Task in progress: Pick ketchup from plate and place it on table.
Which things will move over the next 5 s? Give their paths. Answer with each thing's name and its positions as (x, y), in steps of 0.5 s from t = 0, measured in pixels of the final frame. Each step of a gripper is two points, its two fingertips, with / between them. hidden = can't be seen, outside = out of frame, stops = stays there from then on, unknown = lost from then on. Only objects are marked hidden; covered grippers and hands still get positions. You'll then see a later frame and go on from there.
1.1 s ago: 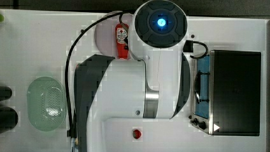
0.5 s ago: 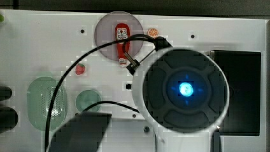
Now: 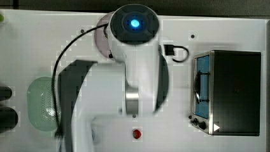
red ketchup bottle: hidden hidden hidden hidden (122, 43) (123, 42) (123, 41) hidden hidden hidden (151, 82)
gripper: (143, 77)/(122, 60) (137, 69)/(118, 61) (135, 57)/(117, 55) (132, 48)/(115, 47) (132, 45)/(115, 45) (129, 44)/(117, 44) (133, 43)/(120, 42) (139, 37)/(123, 33) (161, 52)/(144, 45) (165, 84)/(151, 78) (156, 96)/(144, 89)

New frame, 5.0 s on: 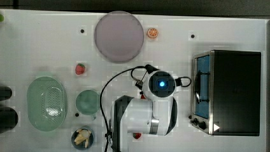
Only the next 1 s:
red ketchup bottle: (152, 81) (140, 83) (139, 85)
gripper: (157, 95)/(145, 88) (146, 90)/(134, 83) (149, 94)/(133, 84)

